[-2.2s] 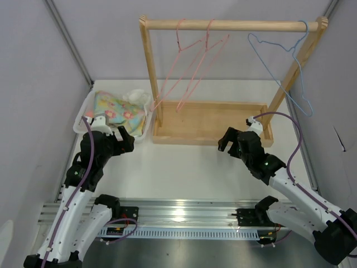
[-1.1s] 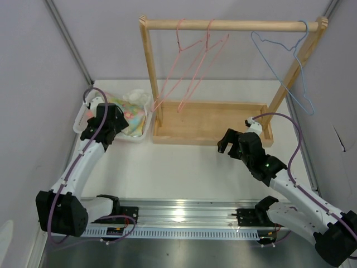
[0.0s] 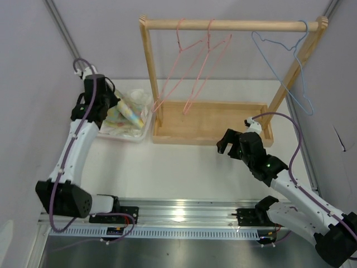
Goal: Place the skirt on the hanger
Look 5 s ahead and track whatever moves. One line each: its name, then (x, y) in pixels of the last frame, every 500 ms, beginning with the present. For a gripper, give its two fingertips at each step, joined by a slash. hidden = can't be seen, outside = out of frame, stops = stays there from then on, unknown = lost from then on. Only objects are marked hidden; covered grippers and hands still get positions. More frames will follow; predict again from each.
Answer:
floral skirt: (116, 107) (99, 124) (142, 149) (177, 171) (185, 174) (186, 174) (186, 174) (186, 174) (190, 168) (198, 142) (210, 108)
pink wire hanger: (178, 67) (178, 67) (178, 67) (178, 67) (179, 66) (178, 66) (177, 66) (178, 67) (178, 67) (179, 65) (183, 61)
robot's left gripper: (113, 97)/(113, 97) (89, 84)/(89, 84) (135, 129)/(135, 129) (176, 143)/(177, 144) (169, 144)/(180, 146) (152, 147)/(165, 146) (147, 177)/(161, 175) (152, 173)/(161, 170) (160, 164)/(160, 164) (161, 136)/(161, 136) (163, 101)/(163, 101)
robot's right gripper: (218, 143)/(236, 148) (217, 140)/(235, 143) (218, 138)/(236, 142) (220, 138)/(238, 142) (219, 142)/(237, 146) (220, 154)/(238, 158) (218, 169)/(235, 175) (209, 158)/(224, 163) (218, 155)/(218, 155) (239, 124)/(239, 124) (257, 81)/(257, 81)

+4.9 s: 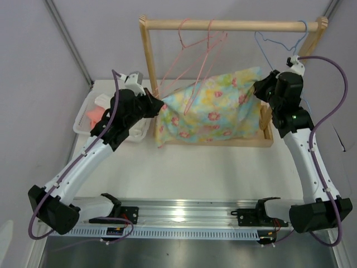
floral skirt: (211, 109) (205, 111) (202, 141) stops
pink wire hanger: (183, 61) (185, 62) (190, 69) (190, 68) (186, 70) (194, 68) (186, 68) stops
pink wire hanger: (206, 68) (209, 68) (215, 69) (207, 67) (210, 69) (213, 68) (209, 68) (211, 66) (206, 67) (207, 68) (209, 69)
robot's left gripper: (162, 102)/(162, 102) (169, 112)/(169, 112) (156, 149)/(163, 148) (151, 140)/(160, 139) (157, 104)/(168, 105) (174, 56)/(190, 54) (174, 64)/(191, 62) (171, 71)/(187, 70) (166, 73)/(182, 72) (165, 72)/(181, 71) (166, 75)/(181, 74)
robot's right gripper: (256, 84)/(256, 84) (248, 108)/(248, 108) (236, 150)/(244, 155) (239, 140)/(250, 147) (244, 119)/(255, 126) (246, 109)/(257, 115) (280, 57)/(298, 62) (299, 48)/(315, 54) (290, 56)/(305, 61) (287, 54)/(301, 59) (283, 44)/(297, 48)

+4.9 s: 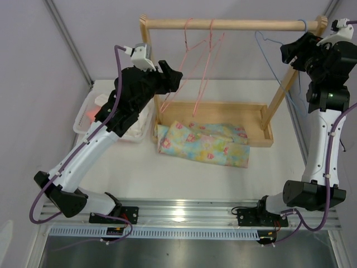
blue wire hanger: (287, 66) (284, 67) (283, 63) (284, 67) (277, 91) (256, 137) (233, 151) (206, 148) (194, 138) (191, 133) (192, 133)
robot's left gripper: (166, 74)/(181, 73) (167, 77)/(182, 76) (166, 76)/(181, 76) (157, 75)/(172, 74) (151, 79)/(166, 79) (140, 114)/(151, 113) (158, 134)/(168, 132) (165, 129)/(171, 129) (176, 128)/(179, 129) (174, 125)/(183, 126) (171, 126)/(183, 127)
robot's right gripper: (284, 46)/(298, 51) (284, 43)/(292, 45) (294, 36)/(295, 36) (294, 40)/(295, 40) (287, 57)/(288, 57) (254, 119)/(255, 119) (232, 132)/(233, 132) (202, 128)/(202, 128) (189, 116)/(190, 116) stops

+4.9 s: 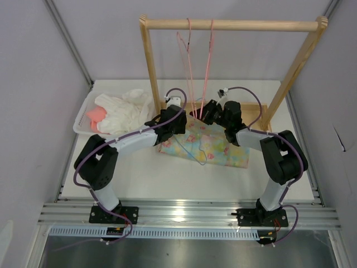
floral skirt: (202, 143) (202, 143) (202, 143) (203, 144) (201, 147) (200, 150) (197, 152) (194, 151) (190, 151) (193, 153) (194, 153)
blue wire hanger: (192, 133) (192, 133) (192, 134) (195, 140) (189, 153) (185, 164) (188, 163) (194, 160) (200, 157) (202, 157) (202, 157)
robot's left gripper: (171, 125)/(183, 126) (175, 130)/(185, 131) (180, 129)/(180, 129) (181, 135)/(181, 135) (178, 155)/(178, 155) (171, 166)/(171, 166) (162, 166)/(162, 166) (144, 162)/(144, 162) (138, 159)/(138, 159) (136, 151)/(143, 148) (186, 142)/(194, 146)
robot's right gripper: (191, 113)/(191, 113) (190, 114)/(190, 114) (191, 115)/(191, 116) (191, 119)/(191, 119) (193, 132)/(193, 132) (195, 153)/(195, 153) (192, 146)/(192, 145) (196, 148)/(197, 148) (205, 144)/(205, 144) (211, 143)/(212, 143) (211, 143)/(212, 143)

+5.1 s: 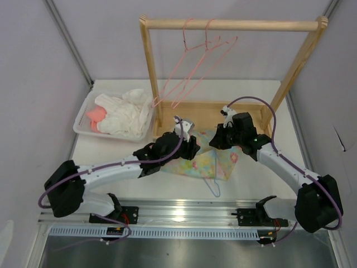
floral skirt: (194, 153) (194, 153) (194, 153) (194, 153) (194, 153) (196, 155) (199, 157) (200, 162) (199, 165) (196, 167) (194, 169)
robot's left gripper: (191, 142)/(200, 147) (205, 150)/(212, 156) (208, 152)/(214, 158) (209, 153)/(213, 157) (211, 152)/(215, 156) (207, 162)/(207, 162) (201, 179)/(201, 179) (197, 205)/(197, 205) (188, 189)/(193, 194) (155, 157)/(158, 157) (154, 161)/(154, 161)
robot's right gripper: (211, 143)/(212, 143) (212, 143)/(213, 143) (212, 142)/(212, 142) (212, 141)/(212, 141) (212, 141)/(212, 141) (212, 140)/(213, 140) (213, 140)/(213, 140) (215, 138)/(215, 138) (211, 140)/(211, 139) (200, 143)/(201, 143) (204, 146)/(205, 146)

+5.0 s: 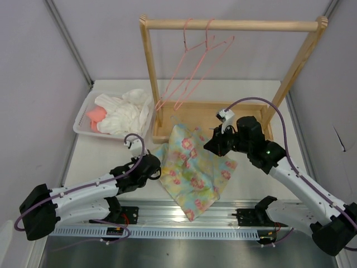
floral skirt: (194, 169) (194, 175) (189, 178) (185, 181) (180, 185) (181, 185) (184, 184) (181, 182) (188, 175) (191, 177) (194, 173)
blue wire hanger: (200, 157) (195, 162) (187, 167) (180, 169) (175, 171) (173, 168) (174, 165) (172, 162) (183, 158) (188, 155) (191, 149)
robot's left gripper: (154, 160)/(154, 160) (148, 167)/(152, 165) (151, 172)/(151, 172) (148, 175)/(148, 175) (148, 165)/(148, 165) (165, 166)/(165, 166) (169, 164)/(173, 163) (145, 154)/(153, 152) (143, 157)/(152, 156) (150, 147)/(158, 148) (159, 145)/(166, 147)
robot's right gripper: (204, 146)/(205, 146) (198, 152)/(199, 152) (190, 158)/(190, 157) (183, 161)/(183, 161) (178, 165)/(178, 165) (174, 166)/(174, 165) (176, 162)/(176, 162) (173, 158)/(173, 158) (185, 150)/(185, 150) (190, 150)/(190, 149) (194, 143)/(194, 143)

